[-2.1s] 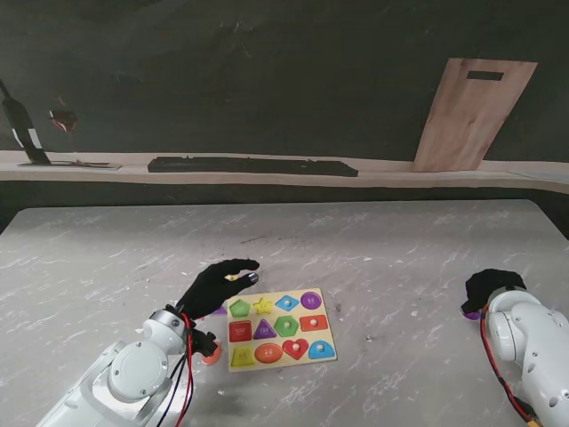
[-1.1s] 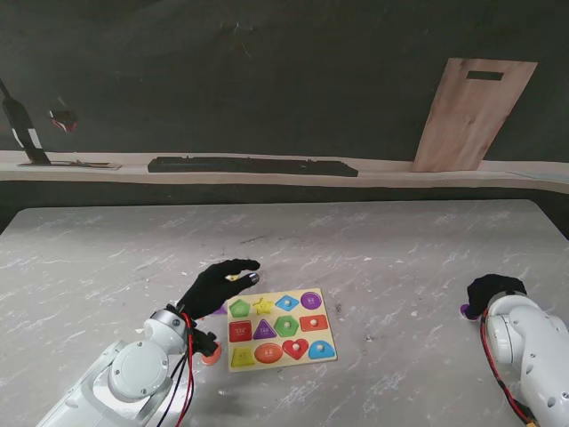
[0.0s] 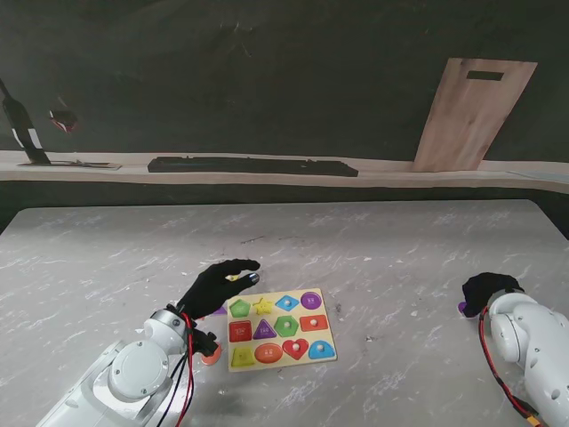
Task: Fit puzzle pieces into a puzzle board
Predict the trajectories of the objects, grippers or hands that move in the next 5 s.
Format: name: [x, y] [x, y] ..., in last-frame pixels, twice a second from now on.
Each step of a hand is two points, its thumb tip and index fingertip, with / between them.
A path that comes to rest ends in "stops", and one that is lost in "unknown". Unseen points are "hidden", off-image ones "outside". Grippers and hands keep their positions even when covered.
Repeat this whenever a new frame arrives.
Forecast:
purple circle puzzle piece: [468, 309] [460, 309] [444, 313] [428, 314] [406, 303] [370, 300] [333, 297] [317, 297] [312, 300] stops
right hand: [466, 310]/[468, 302] [459, 312]/[460, 302] [445, 316]/[443, 306] [430, 317]/[428, 307] [409, 306]/[406, 297] [373, 302]/[370, 293] [336, 298]/[333, 289] [320, 298]/[316, 289] [316, 300]/[311, 291] [315, 301]/[310, 292] [320, 302]/[313, 290]

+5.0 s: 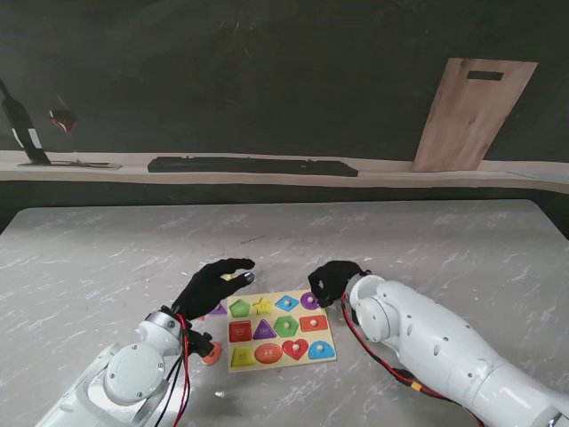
left hand: [252, 277]/[253, 264] [251, 277]/[252, 263] [248, 277]/[249, 263] [241, 277]/[242, 262] [245, 284]/[245, 262] [222, 303]/[225, 275] [194, 337]/[198, 306] [181, 349]/[187, 320] [178, 347]/[185, 325] [176, 346]/[183, 329] [178, 345]/[185, 331]
right hand: [320, 302]/[313, 290] [330, 299]/[334, 286] [317, 286]/[320, 270] [309, 297]/[300, 262] [314, 303]/[301, 263] [316, 301]/[306, 259] [307, 295]/[299, 257] [304, 292]/[297, 256] stops

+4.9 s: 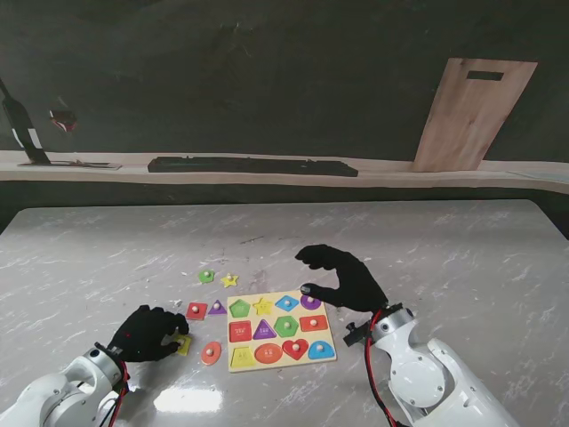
yellow trapezoid puzzle piece: [180, 344] [180, 344] [183, 344] [199, 343] [216, 342] [229, 347] [240, 356] stops
left hand: [178, 345]/[185, 331] [180, 343]/[185, 333] [185, 341]/[188, 333] [201, 341]/[204, 333] [217, 340]/[220, 332] [230, 346]/[233, 337] [240, 354]/[244, 345] [243, 356]/[245, 347] [244, 356]/[245, 347] [248, 359]/[246, 347] [250, 355]/[248, 336]
right hand: [303, 289]/[296, 257] [303, 288]/[296, 257] [304, 287]/[297, 257] [307, 284]/[300, 254] [311, 280]/[303, 252] [312, 278]/[304, 250] stops

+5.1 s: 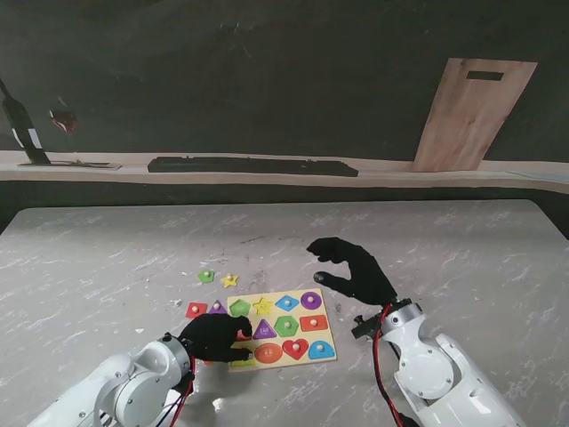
left hand: [251, 354]/[248, 334] [233, 353]/[230, 331] [215, 352]/[211, 327] [200, 341]/[199, 316] [192, 325]/[196, 304] [190, 320]/[196, 301] [192, 317]/[197, 301] [194, 318]/[199, 304] [190, 314]/[195, 306] stops

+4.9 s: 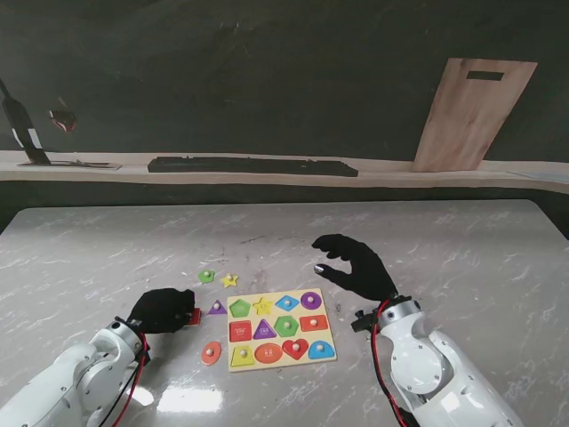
red square puzzle piece: [189, 317] [200, 314] [217, 316] [232, 325] [237, 329] stops
left hand: [188, 317]/[191, 310] [199, 315]/[203, 308] [217, 316]/[220, 308] [232, 324]/[236, 317] [237, 328]/[240, 321] [239, 330]/[243, 322] [241, 331]/[245, 321] [242, 331]/[247, 320] [246, 331]/[249, 319] [252, 331]/[252, 316] [246, 320]/[242, 302]
right hand: [316, 268]/[313, 245] [315, 268]/[310, 245] [318, 264]/[313, 241] [325, 262]/[320, 238] stops

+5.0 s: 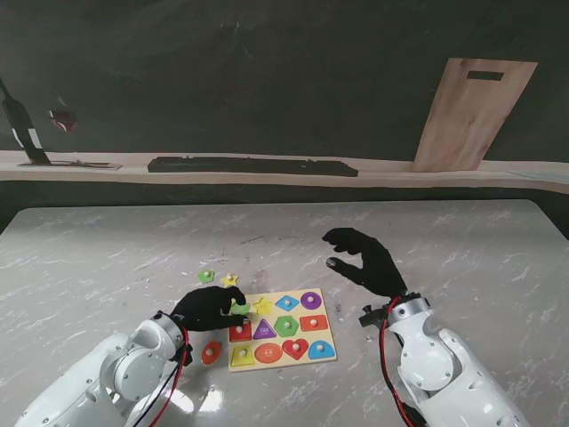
orange oval puzzle piece: [211, 353] [211, 353] [211, 353] [211, 353] [211, 353] [211, 353] [211, 352] [208, 352] [200, 356] [194, 358] [192, 358]
left hand: [246, 320]/[242, 302] [220, 310]/[216, 292] [194, 340]/[200, 313] [194, 355]/[202, 330] [203, 357]/[210, 337] [208, 355]/[212, 339] [211, 353]/[213, 341] [210, 353]/[211, 342] [199, 356]/[204, 346] [192, 358]/[199, 350] [190, 358]/[198, 350]
right hand: [328, 262]/[324, 238] [324, 261]/[317, 239] [322, 256]/[320, 235] [315, 255]/[313, 234] [313, 255]/[312, 235] [314, 255]/[313, 235] [315, 255]/[314, 236] stops

